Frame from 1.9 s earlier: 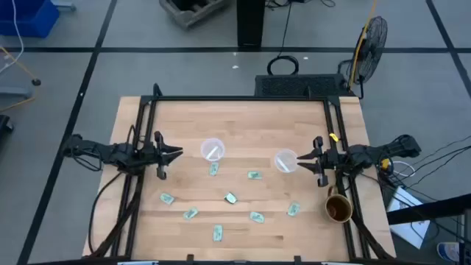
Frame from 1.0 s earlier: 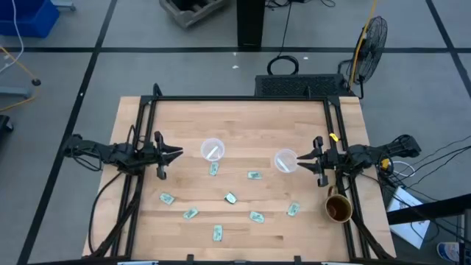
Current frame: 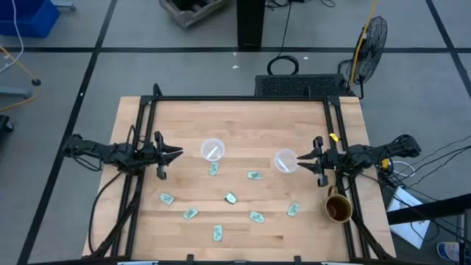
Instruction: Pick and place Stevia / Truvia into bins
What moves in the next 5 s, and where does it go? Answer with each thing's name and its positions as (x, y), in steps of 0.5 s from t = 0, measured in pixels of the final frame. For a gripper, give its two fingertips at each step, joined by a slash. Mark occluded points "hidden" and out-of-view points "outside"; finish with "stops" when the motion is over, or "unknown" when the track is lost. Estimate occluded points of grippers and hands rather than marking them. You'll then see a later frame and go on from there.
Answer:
robot's left gripper: (183, 150)/(183, 153) (183, 150)/(183, 153) (183, 150)/(183, 153) (183, 150)/(183, 153) (183, 150)/(183, 153) (183, 150)/(183, 153) (182, 149)/(183, 152) (179, 141)/(180, 144) (178, 142)/(179, 145) (164, 179)/(164, 182) (162, 193)/(162, 196)

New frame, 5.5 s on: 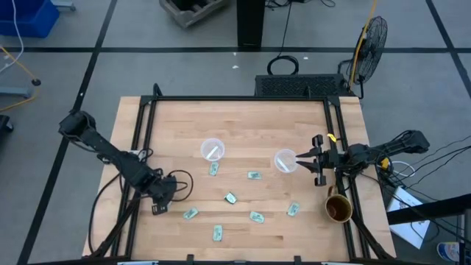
green sweetener packet: hidden hidden hidden (169, 199) hidden hidden hidden hidden hidden (211, 155) (211, 155)
robot's left gripper: (165, 195)/(165, 198) (165, 194)/(165, 197) (164, 192)/(164, 195) (175, 189)/(175, 190) (207, 146)/(207, 146) (212, 145)/(212, 145) (210, 150)/(210, 151) (210, 148)/(211, 151) (214, 145)/(216, 148) (215, 130)/(217, 134) (210, 125)/(212, 129)
robot's right gripper: (296, 162)/(296, 158) (296, 162)/(296, 158) (296, 162)/(296, 158) (297, 162)/(296, 157) (297, 161)/(296, 157) (294, 164)/(294, 160) (293, 164)/(293, 160) (293, 164)/(293, 160) (293, 161)/(293, 157) (290, 161)/(289, 157) (277, 169)/(277, 165)

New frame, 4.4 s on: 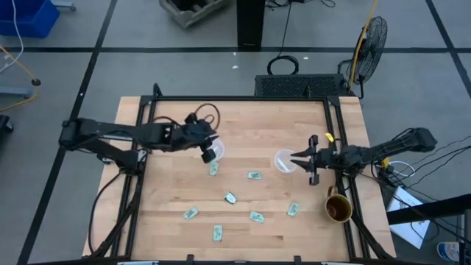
green sweetener packet: (294, 209) (294, 209) (294, 209) (294, 209) (294, 208) (294, 208) (294, 207) (288, 202) (282, 165) (285, 159) (285, 163)
robot's right gripper: (291, 159)/(291, 155) (278, 170)/(278, 166) (279, 192)/(278, 188) (292, 209)/(292, 206) (292, 205)/(292, 202) (295, 205)/(295, 201) (295, 203)/(295, 203) (289, 198)/(289, 198) (285, 154)/(285, 154) (290, 156)/(290, 156) (290, 161)/(290, 161)

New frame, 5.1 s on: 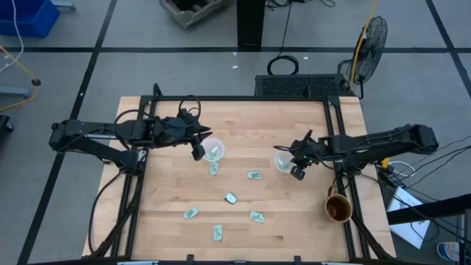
robot's left gripper: (211, 128)/(212, 132) (211, 128)/(212, 132) (211, 128)/(212, 132) (207, 146)/(209, 149) (205, 169)/(207, 171) (207, 169)/(210, 171) (208, 173)/(210, 174) (205, 173)/(208, 175) (206, 169)/(209, 171) stops
robot's right gripper: (290, 161)/(290, 161) (289, 159)/(290, 158) (282, 158)/(283, 155) (274, 160)/(275, 157) (268, 156)/(268, 153) stops

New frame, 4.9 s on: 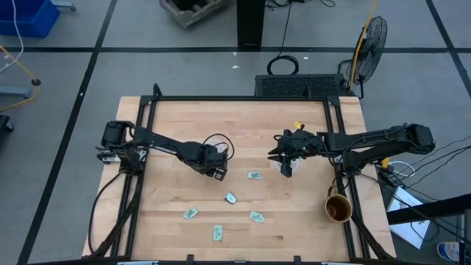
robot's left gripper: (208, 169)/(211, 170) (210, 171)/(211, 171) (224, 172)/(224, 172) (208, 151)/(208, 151) (211, 149)/(211, 150) (215, 150)/(216, 151) (216, 144)/(217, 144) (218, 134)/(218, 135) stops
robot's right gripper: (268, 156)/(268, 153) (268, 156)/(268, 153) (268, 156)/(268, 153) (268, 156)/(268, 153) (268, 156)/(268, 153) (258, 165)/(258, 161) (257, 174)/(257, 171) stops

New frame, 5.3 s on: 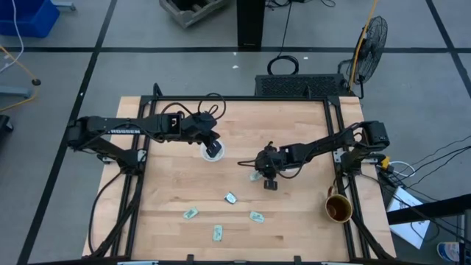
green sweetener packet: (256, 175) (267, 170) (286, 161) (287, 162) (286, 163) (286, 163) (286, 163) (286, 163) hidden hidden hidden
robot's left gripper: (218, 134)/(219, 135) (218, 134)/(219, 135) (218, 134)/(219, 135) (218, 133)/(219, 134) (218, 133)/(219, 134) (218, 133)/(219, 134) (218, 134)/(219, 135) (214, 169)/(214, 171) (188, 196)/(188, 197) (191, 212)/(192, 213) (194, 210)/(194, 211)
robot's right gripper: (259, 173)/(259, 172) (259, 168)/(259, 168) (292, 155)/(292, 155) (294, 155)/(294, 155) (288, 157)/(288, 157) (286, 158)/(286, 157) (282, 158)/(283, 155) (278, 153)/(279, 150) (272, 150)/(273, 147) stops

